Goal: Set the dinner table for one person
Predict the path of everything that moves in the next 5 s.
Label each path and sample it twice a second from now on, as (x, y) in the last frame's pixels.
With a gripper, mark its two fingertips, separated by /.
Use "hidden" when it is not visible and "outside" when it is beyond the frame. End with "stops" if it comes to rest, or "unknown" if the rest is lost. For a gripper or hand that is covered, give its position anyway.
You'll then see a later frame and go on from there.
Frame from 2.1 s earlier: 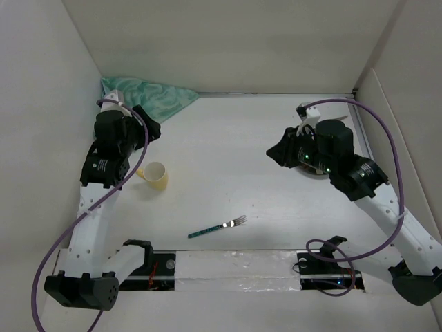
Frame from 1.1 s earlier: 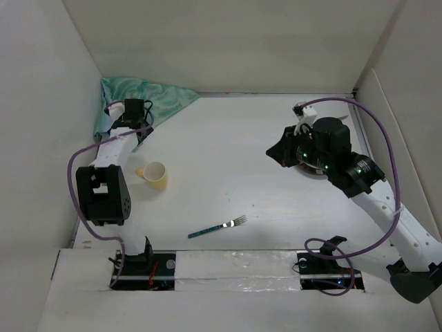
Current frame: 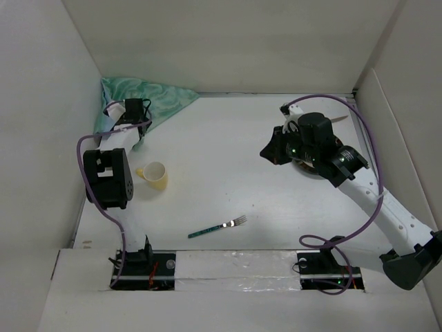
green cloth placemat: (140, 107) (140, 108) (142, 110) (149, 120) (165, 128) (174, 146) (184, 158) (184, 158) (186, 155) (208, 142) (238, 124)
robot's left gripper: (131, 140)/(142, 127) (137, 137)/(138, 136) (122, 110)/(124, 108) (131, 86)/(132, 85) (164, 86)/(166, 85) (155, 124)/(157, 124) (157, 142)/(159, 142) (156, 144)/(158, 144) (154, 143)/(156, 142) (153, 104)/(155, 103) (166, 81)/(167, 80)
robot's right gripper: (260, 153)/(260, 153) (260, 153)/(260, 153) (243, 149)/(252, 148) (234, 137)/(247, 138) (245, 128)/(255, 131) (234, 133)/(248, 138) (231, 159)/(240, 163) (232, 156)/(236, 158) (237, 153)/(237, 153) (289, 88)/(289, 88) (315, 69)/(315, 69)

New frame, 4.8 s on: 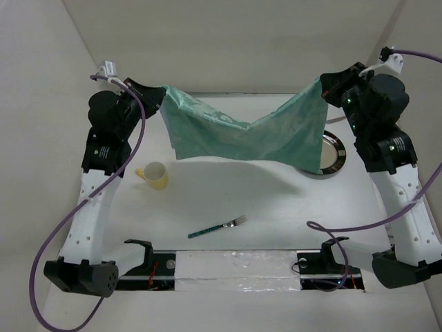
green cloth placemat: (247, 131) (218, 109) (221, 121) (223, 132) (224, 137) stops
yellow mug: (154, 176) (154, 176) (154, 176) (154, 176) (154, 176) (154, 176) (154, 176) (154, 176) (154, 176) (138, 181) (131, 183)
robot's left gripper: (162, 89)/(164, 88) (156, 53)/(157, 52) (155, 113)/(156, 112) (160, 146)/(162, 144) (139, 157)/(150, 147) (124, 176)/(139, 163) (151, 160)/(153, 159) (191, 164)/(201, 161) (178, 170)/(186, 166) (166, 174)/(173, 168) (157, 177)/(169, 168)
robot's right gripper: (323, 74)/(323, 74) (295, 56)/(295, 56) (288, 116)/(288, 116) (287, 163)/(287, 163) (291, 170)/(291, 170) (290, 162)/(299, 166) (310, 157)/(315, 160) (288, 165)/(288, 165) (281, 171)/(281, 171) (279, 168)/(279, 168) (280, 172)/(290, 176)

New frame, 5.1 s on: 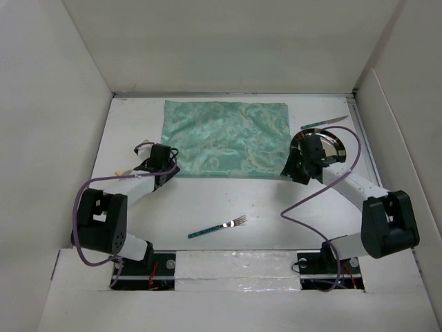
green cloth placemat: (227, 140) (227, 140) (225, 143) (226, 154) (227, 158) stops
dark-rimmed plate: (318, 151) (318, 151) (318, 151) (318, 151) (318, 151) (318, 151) (318, 152) (319, 149) (289, 137) (243, 150) (221, 160)
robot's left gripper: (160, 180)/(172, 170) (169, 173)/(171, 171) (168, 175)/(169, 173) (166, 189)/(168, 187) (164, 183)/(173, 176) (177, 136)/(186, 133) (180, 139)/(191, 138) (224, 126)/(236, 129) (204, 120)/(218, 120) (188, 144)/(203, 142) (184, 148)/(199, 145)
robot's right gripper: (282, 174)/(293, 179) (289, 176)/(293, 179) (291, 177)/(291, 177) (295, 190)/(295, 190) (294, 177)/(306, 184) (326, 168)/(332, 181) (329, 168)/(329, 171) (340, 160)/(340, 160) (300, 138)/(300, 138) (244, 156)/(244, 156) (242, 161)/(244, 163)

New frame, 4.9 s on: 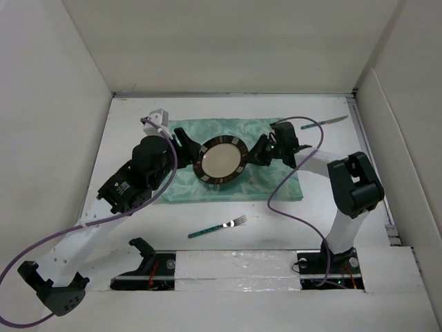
yellow mug: hidden hidden (131, 183) (131, 183) (131, 183) (134, 185) (178, 149) (266, 105) (270, 122) (272, 124) (273, 124)
robot's left gripper: (184, 148)/(199, 145) (180, 136)/(193, 134) (161, 110)/(165, 109) (148, 125)/(156, 123) (159, 135)/(168, 134) (156, 138)/(166, 136) (166, 124)/(178, 123) (234, 145)/(246, 148) (222, 186)/(236, 192) (216, 204)/(229, 209) (204, 219)/(220, 225)
robot's right gripper: (242, 159)/(243, 159) (249, 159)/(261, 164) (196, 137)/(196, 137) (141, 175)/(156, 171) (132, 176)/(148, 174) (143, 183)/(144, 183) (182, 136)/(182, 136) (278, 111)/(279, 111) (281, 124)/(281, 124) (284, 124)/(284, 124) (280, 113)/(291, 118)

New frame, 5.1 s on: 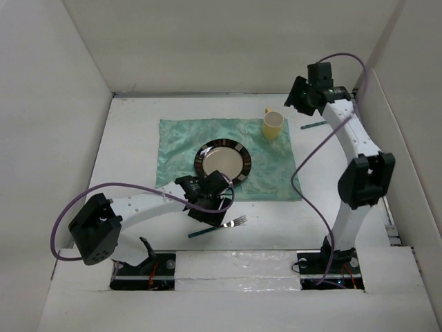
teal-handled fork: (218, 227) (218, 229) (218, 236) (221, 189) (189, 151) (186, 160) (184, 165) stops
robot's left gripper: (203, 220)/(218, 227) (205, 229)/(218, 237) (211, 244)/(214, 246) (221, 170)/(225, 170) (190, 161)/(193, 161) (181, 169)/(185, 169) (179, 170)/(185, 170) (174, 165)/(187, 166) (180, 136)/(193, 136) (187, 143)/(198, 143) (183, 137)/(195, 137)
robot's right gripper: (286, 105)/(298, 110) (290, 100)/(300, 105) (307, 82)/(316, 88) (309, 94)/(309, 94) (287, 134)/(293, 135) (292, 143)/(298, 145) (294, 143)/(303, 146) (315, 137)/(324, 144) (324, 122)/(332, 129) (317, 116)/(325, 123) (315, 124)/(319, 127)

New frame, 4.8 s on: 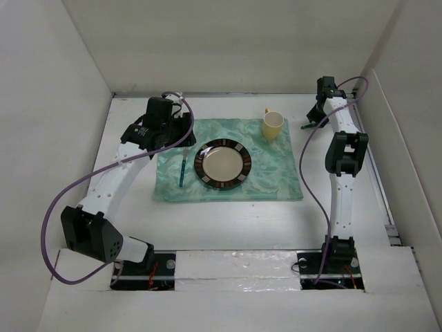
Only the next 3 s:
teal-handled knife: (325, 122) (321, 131) (316, 121) (262, 144) (263, 156) (264, 160) (264, 160)
robot's left gripper: (184, 141)/(196, 140) (181, 133)/(193, 133) (186, 130)/(199, 129) (178, 124)/(193, 121) (176, 132)/(191, 129) (174, 134)/(190, 130) (167, 118)/(185, 114)
robot's right gripper: (314, 123)/(319, 127) (318, 138)/(320, 139) (312, 113)/(314, 114) (265, 160)/(267, 160) (263, 165)/(265, 165) (263, 167)/(267, 168) (264, 138)/(281, 139)

